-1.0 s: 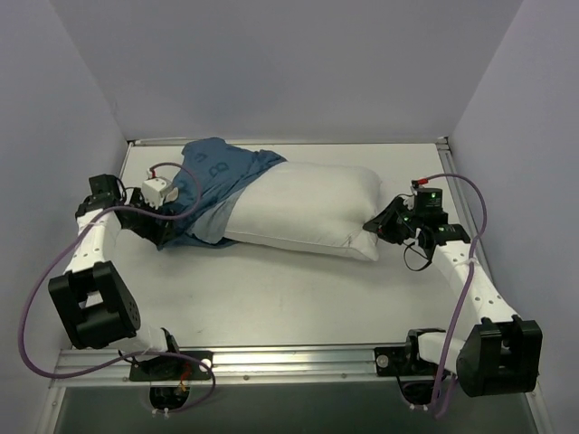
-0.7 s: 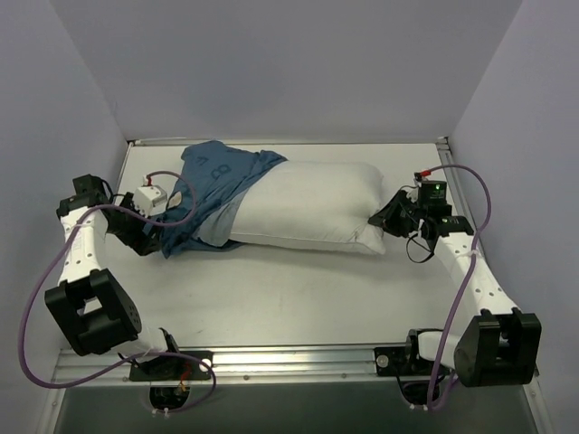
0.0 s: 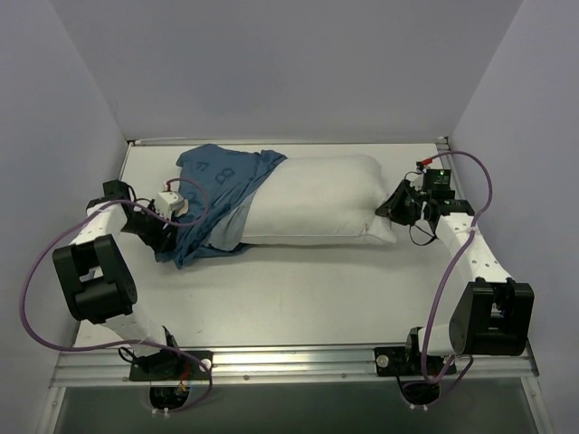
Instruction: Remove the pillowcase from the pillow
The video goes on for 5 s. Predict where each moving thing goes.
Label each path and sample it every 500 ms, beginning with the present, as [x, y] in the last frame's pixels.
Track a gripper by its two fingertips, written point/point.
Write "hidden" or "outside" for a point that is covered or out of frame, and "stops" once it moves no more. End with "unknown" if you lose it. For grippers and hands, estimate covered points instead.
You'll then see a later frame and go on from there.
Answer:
blue lettered pillowcase: [218, 201] [208, 204] [199, 207] [210, 219] [222, 230] [225, 207] [205, 174] [155, 165] [120, 158] [90, 190] [140, 227]
white pillow: [297, 201] [302, 206] [307, 212] [317, 218] [320, 224] [322, 222] [326, 213] [334, 207] [358, 199] [380, 195] [378, 196]
robot's left gripper: [167, 235]/[178, 247] [140, 220]/[140, 220] [85, 198]/[85, 198] [138, 193]/[138, 193] [148, 199]/[148, 199] [135, 149]/[135, 149] [79, 76]/[79, 76] outside outside outside [165, 88]/[165, 88]
robot's right gripper: [378, 212]/[381, 214] [398, 209]/[400, 211] [402, 212]/[404, 214] [408, 207]/[425, 218] [351, 153]/[363, 153] [330, 229]/[332, 228] [338, 215]/[340, 215] [357, 206]/[359, 207] [382, 202]/[383, 203] [411, 202]/[412, 202] [405, 195]/[406, 196]

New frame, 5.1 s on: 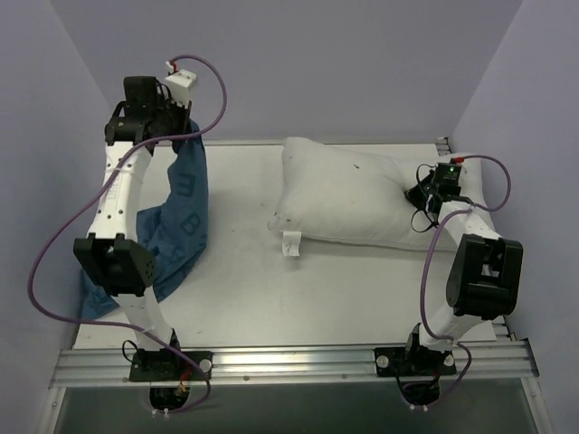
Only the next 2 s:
robot's left gripper: [190, 129]/[190, 129] [181, 204]/[203, 215] [149, 197]/[179, 209] [108, 250]/[143, 255] [110, 269]/[145, 272]
robot's right gripper: [405, 194]/[406, 195] [397, 187]/[409, 198] [397, 184]/[425, 202] [407, 203]/[442, 219] [407, 215]/[443, 230]

